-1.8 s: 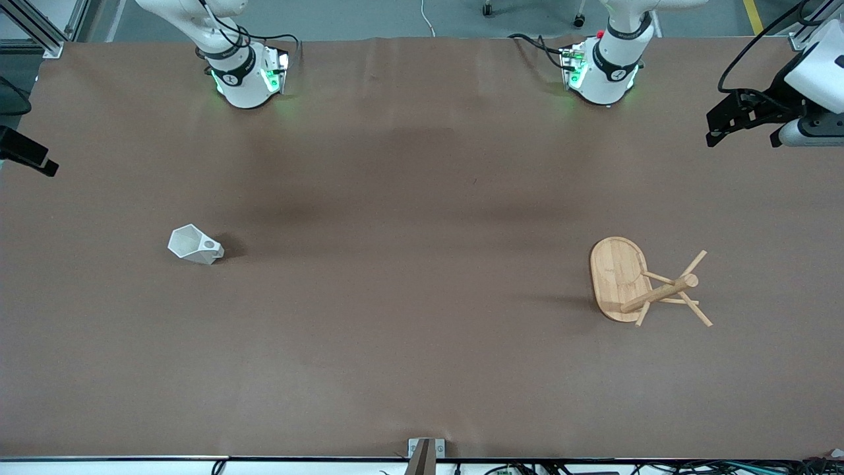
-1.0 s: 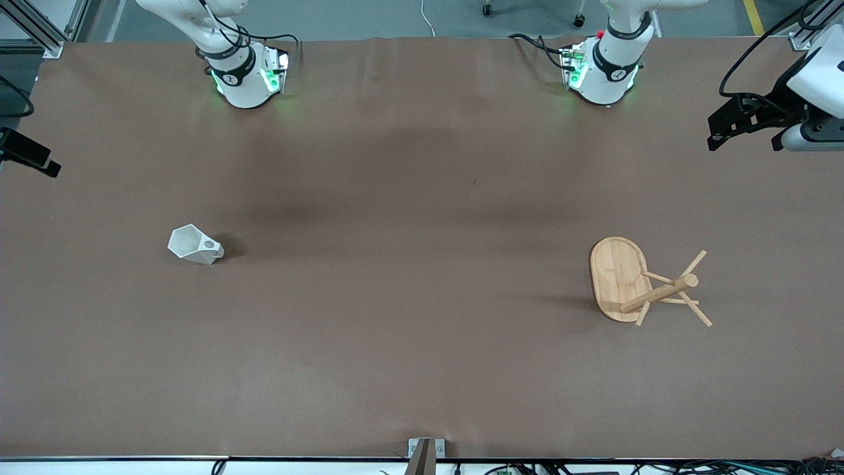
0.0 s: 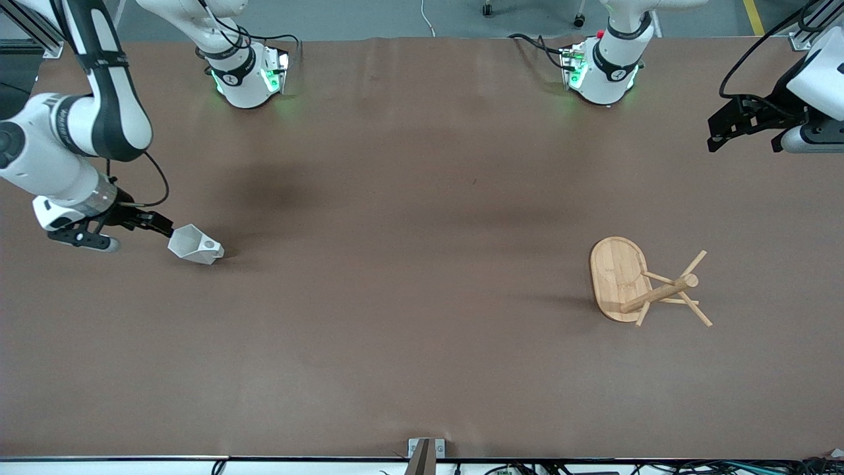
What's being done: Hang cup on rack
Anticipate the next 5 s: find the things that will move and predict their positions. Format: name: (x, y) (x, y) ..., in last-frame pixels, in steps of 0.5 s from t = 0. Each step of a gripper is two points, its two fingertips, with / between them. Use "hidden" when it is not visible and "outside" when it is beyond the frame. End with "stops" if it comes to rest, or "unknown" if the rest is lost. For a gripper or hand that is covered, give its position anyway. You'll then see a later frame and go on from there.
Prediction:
white faceted cup: (195, 244) (195, 244) (195, 244) (183, 244) (239, 234) (314, 207) (390, 179) (431, 164) (435, 161) stops
robot's left gripper: (712, 148)/(771, 147) (712, 147)/(771, 147) (712, 147)/(771, 147) (712, 147)/(771, 147) (711, 147)/(770, 147) (633, 135)/(685, 148) (498, 101)/(540, 132) (463, 91)/(495, 130) (452, 121)/(477, 163) (441, 129)/(464, 171) (440, 134)/(459, 174)
robot's right gripper: (133, 227)/(168, 233) (160, 237)/(188, 242) (176, 241)/(185, 243) (165, 244)/(167, 244) (222, 237)/(223, 237) (342, 208)/(343, 208) (406, 170)/(407, 170) (421, 164)/(422, 164) (426, 160)/(426, 160) (430, 155)/(430, 154) (431, 154)/(432, 154)

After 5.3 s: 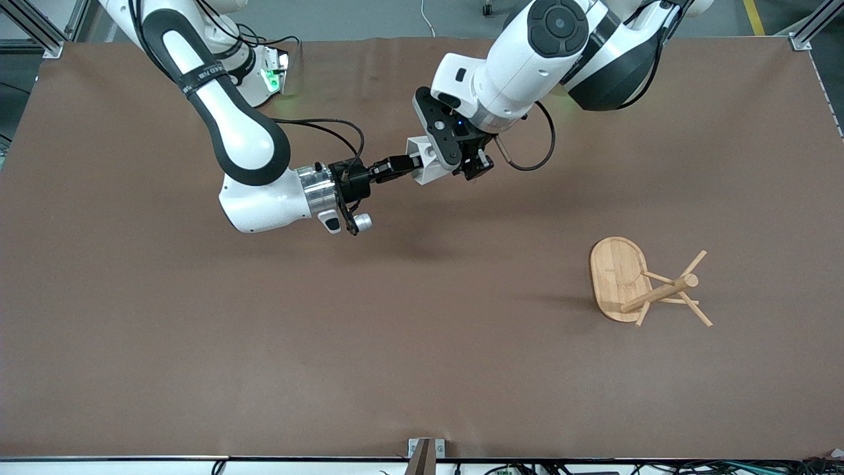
white faceted cup: (435, 158) (435, 159) (438, 164) (463, 192) (519, 230) (559, 249) (583, 260) (602, 271) (615, 274) (622, 276) (627, 277)
robot's left gripper: (440, 137)/(456, 170) (441, 138)/(456, 171) (442, 139)/(458, 172) (458, 164)/(487, 188) (509, 204)/(545, 218) (549, 224)/(585, 234) (569, 241)/(602, 251) (591, 250)/(623, 261) (601, 253)/(633, 263) (605, 256)/(636, 263) (609, 258)/(640, 264)
robot's right gripper: (431, 155)/(431, 155) (427, 155)/(433, 151) (357, 198)/(372, 188) (218, 225)/(249, 220) (60, 211)/(107, 207) (11, 159)/(67, 164) (3, 158)/(60, 164) stops

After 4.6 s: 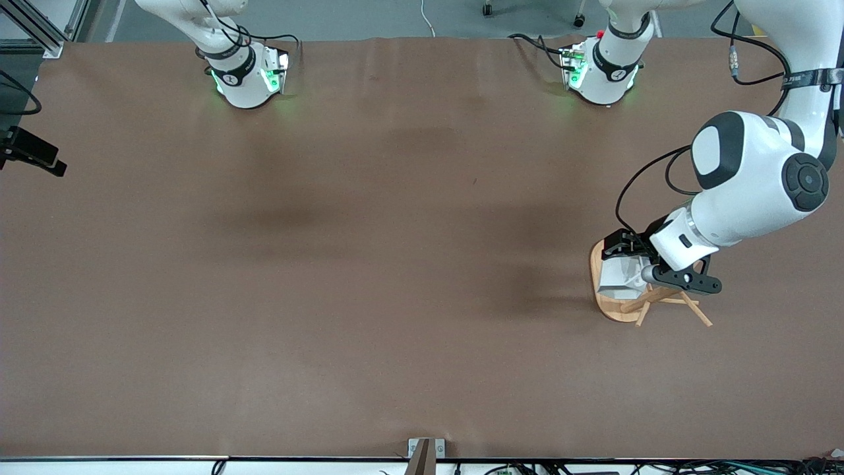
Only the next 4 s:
white faceted cup: (622, 276) (628, 278) (633, 280) (649, 302) (645, 292) stops
robot's left gripper: (606, 256)/(637, 263) (611, 259)/(641, 264) (615, 260)/(645, 265) (616, 263)/(654, 268) (647, 242)/(690, 250) (692, 191)/(748, 201) (708, 149)/(766, 155) (711, 143)/(770, 148) (712, 143)/(770, 148)

